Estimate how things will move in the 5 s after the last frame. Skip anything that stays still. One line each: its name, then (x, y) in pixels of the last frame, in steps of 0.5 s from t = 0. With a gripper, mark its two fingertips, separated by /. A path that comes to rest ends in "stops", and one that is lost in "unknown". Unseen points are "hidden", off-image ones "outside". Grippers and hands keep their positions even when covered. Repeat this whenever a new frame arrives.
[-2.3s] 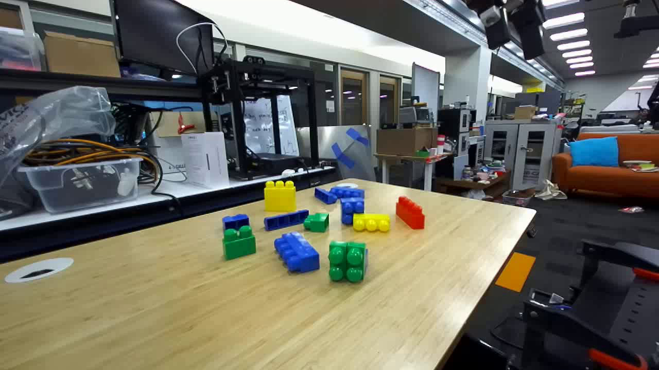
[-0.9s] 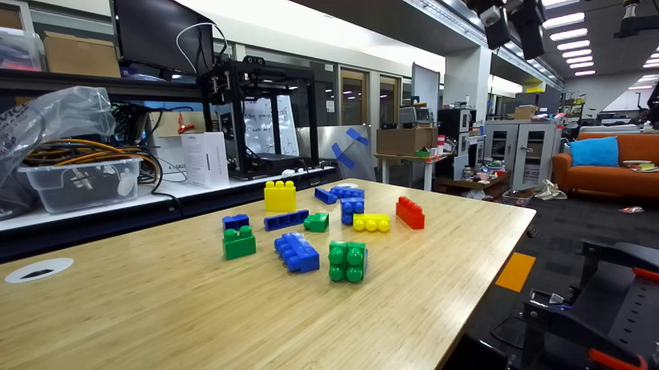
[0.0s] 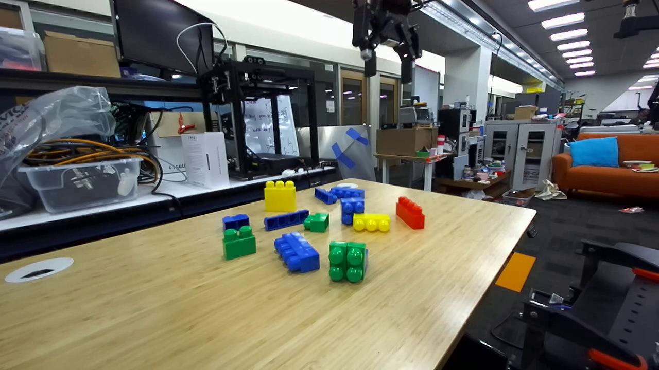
gripper: (405, 82)/(373, 76) (364, 97)/(341, 93) (351, 112)/(331, 109) (350, 111)/(329, 108) (325, 112)/(308, 112) (313, 132)/(303, 134) (301, 141)/(293, 144) (300, 140)/(291, 143) (306, 154)/(298, 157) (303, 166)/(296, 171) (295, 178)/(290, 182)

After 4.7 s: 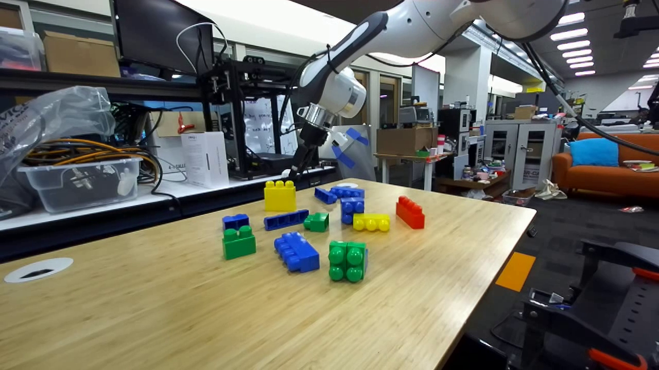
yellow three-stud block: (280, 191) (280, 191) (280, 191) (280, 191) (279, 191) (279, 191) (278, 191) (274, 170) (269, 149) (282, 154) (298, 158)
yellow three-stud block: (280, 203) (280, 203) (280, 203) (280, 203) (280, 203) (279, 203) (279, 203) (274, 183) (269, 162) (285, 168) (303, 173)
gripper: (299, 173)/(293, 177) (293, 179)/(289, 184) (292, 182)/(287, 187) (290, 182)/(286, 187) (291, 184)/(287, 189) (293, 188)/(290, 194) (290, 192)/(288, 196) (285, 186)/(284, 188) (281, 150)/(280, 151) (298, 158)/(296, 159) (311, 155)/(310, 155)

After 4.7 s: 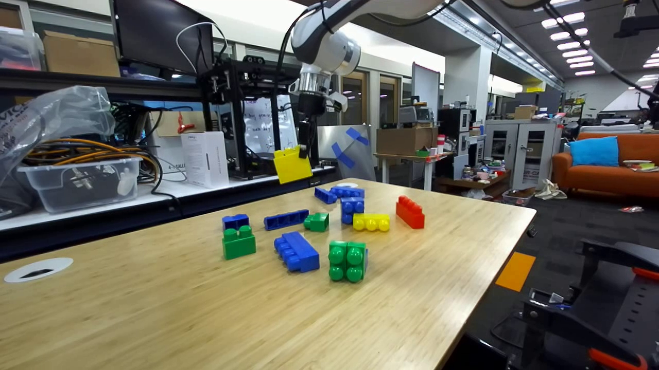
yellow three-stud block: (290, 158) (305, 158) (327, 176) (335, 193) (331, 204) (326, 209) (323, 212) (321, 213) (318, 214) (316, 215) (312, 210)
yellow three-stud block: (295, 173) (310, 174) (333, 193) (341, 211) (336, 221) (332, 226) (328, 228) (324, 229) (319, 230) (315, 230) (310, 225)
gripper: (305, 157)/(303, 158) (320, 156)/(319, 155) (348, 175)/(348, 173) (354, 194)/(354, 190) (347, 205)/(347, 202) (346, 210)/(346, 205) (341, 214)/(341, 208) (334, 214)/(333, 209) (334, 216)/(333, 211) (336, 221)/(334, 217) (331, 216)/(328, 213)

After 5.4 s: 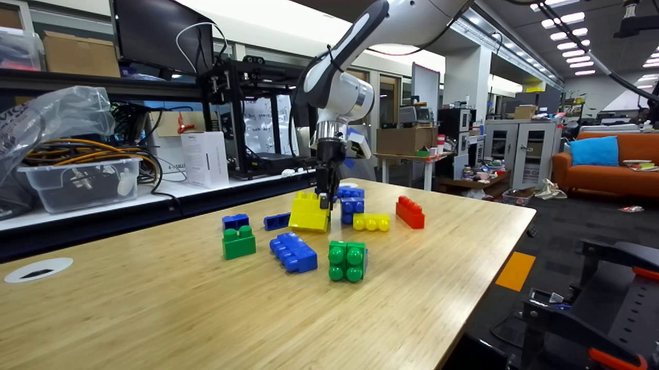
yellow three-stud block: (310, 203) (301, 202) (308, 204) (316, 206) (323, 209) (323, 213) (319, 204) (305, 190) (306, 190) (328, 205) (333, 207)
yellow three-stud block: (308, 219) (299, 217) (307, 219) (315, 222) (321, 225) (321, 229) (318, 220) (302, 206) (303, 207) (327, 222) (333, 224)
gripper: (329, 210)/(325, 209) (322, 209)/(319, 208) (319, 200)/(319, 193) (340, 212)/(340, 204) (343, 217)/(342, 211) (344, 219)/(342, 215) (338, 209)/(336, 209) (326, 203)/(323, 203) (314, 189)/(315, 185) (353, 214)/(355, 205) (353, 223)/(353, 219)

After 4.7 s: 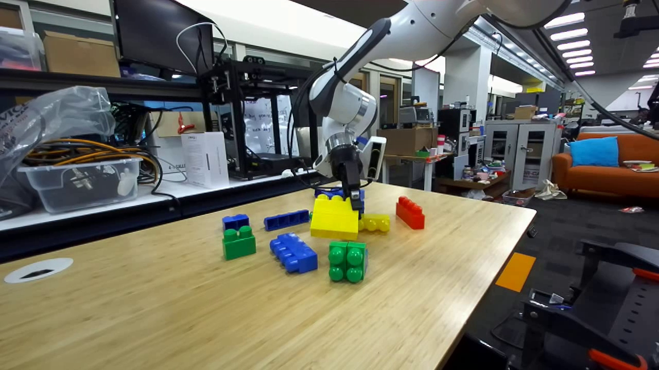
yellow three-stud block: (336, 210) (332, 206) (329, 203) (327, 199) (332, 194) (333, 191) (333, 190) (329, 191) (311, 198) (294, 198) (303, 192)
yellow three-stud block: (335, 227) (332, 223) (329, 218) (327, 214) (332, 207) (333, 204) stops
gripper: (357, 219)/(358, 211) (350, 220)/(350, 217) (346, 209)/(345, 210) (345, 202)/(343, 205) (348, 198)/(345, 203) (355, 183)/(351, 190) (354, 190)/(352, 198) (343, 193)/(341, 201) (328, 206)/(327, 212) (313, 202)/(311, 206) (321, 194)/(320, 196)

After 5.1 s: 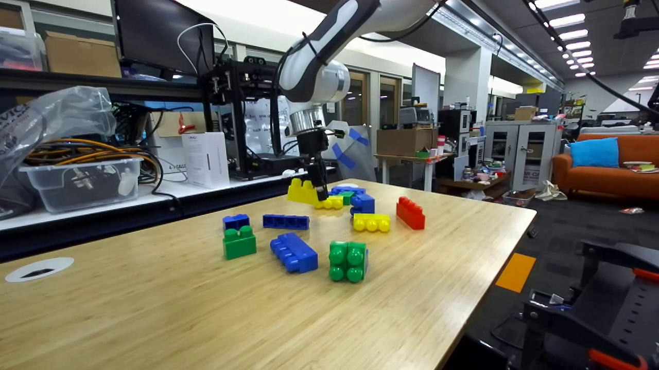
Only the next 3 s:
yellow three-stud block: (305, 192) (320, 207) (330, 213) (334, 220) stops
gripper: (324, 197)/(322, 199) (339, 210)/(338, 213) (351, 216)/(349, 219) (350, 215)/(348, 219) (335, 182)/(329, 185) (325, 152)/(310, 154) (334, 149)/(317, 152)

